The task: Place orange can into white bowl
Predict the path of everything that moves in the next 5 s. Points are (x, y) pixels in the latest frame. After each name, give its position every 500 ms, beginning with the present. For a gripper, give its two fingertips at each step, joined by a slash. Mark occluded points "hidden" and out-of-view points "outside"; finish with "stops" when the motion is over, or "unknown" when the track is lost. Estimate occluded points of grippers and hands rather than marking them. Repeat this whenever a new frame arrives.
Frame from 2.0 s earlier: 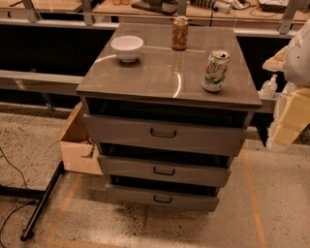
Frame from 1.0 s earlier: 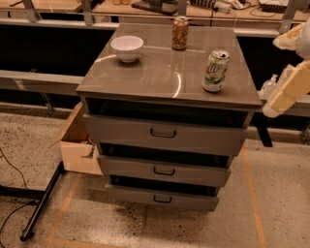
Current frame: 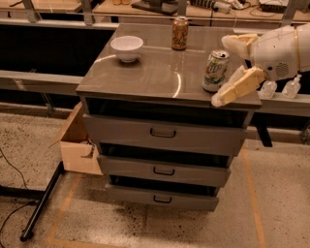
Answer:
white and green 7up can: (216, 71) (216, 71) (216, 71) (216, 71) (216, 71) (216, 71) (216, 71) (218, 68) (221, 65) (223, 61) (224, 59)
robot gripper: (215, 102)/(224, 40) (208, 102)/(220, 41) (191, 101)/(213, 44) (174, 94)/(206, 46) (164, 84)/(202, 45) (155, 76)/(197, 44) (150, 67)/(192, 40) (152, 58)/(194, 35) (153, 52)/(195, 31) (155, 47)/(197, 27) (157, 42)/(199, 24)

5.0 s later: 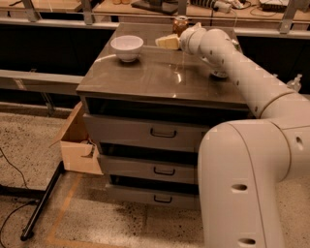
orange can: (180, 33) (180, 33) (180, 33) (180, 33) (180, 33) (178, 33) (175, 32) (173, 28) (165, 22) (156, 18) (146, 18)
robot gripper: (157, 42)/(199, 24) (158, 40)/(199, 24) (158, 38)/(199, 24) (158, 37)/(199, 24) (157, 36)/(198, 24) (158, 35)/(194, 25) (165, 31)/(183, 27) (164, 27)/(181, 23) (157, 22)/(173, 17) (147, 19)/(162, 14) (137, 17)/(150, 13)

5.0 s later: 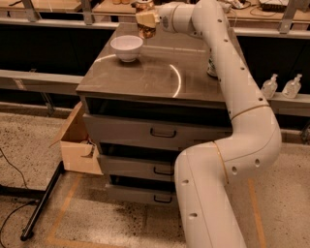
orange can: (146, 18) (133, 20) (125, 21) (122, 17) (123, 16) (123, 18) (123, 21) (123, 25) (125, 30) (129, 34) (132, 39)
robot gripper: (137, 17)/(150, 13) (124, 20)/(137, 15) (115, 21)/(129, 15) (112, 17)/(126, 11) (113, 15)/(127, 10) (113, 17)/(128, 12) (112, 21)/(128, 16) (113, 25)/(128, 19) (112, 29)/(131, 20) (111, 33)/(136, 20) (110, 38)/(140, 19)

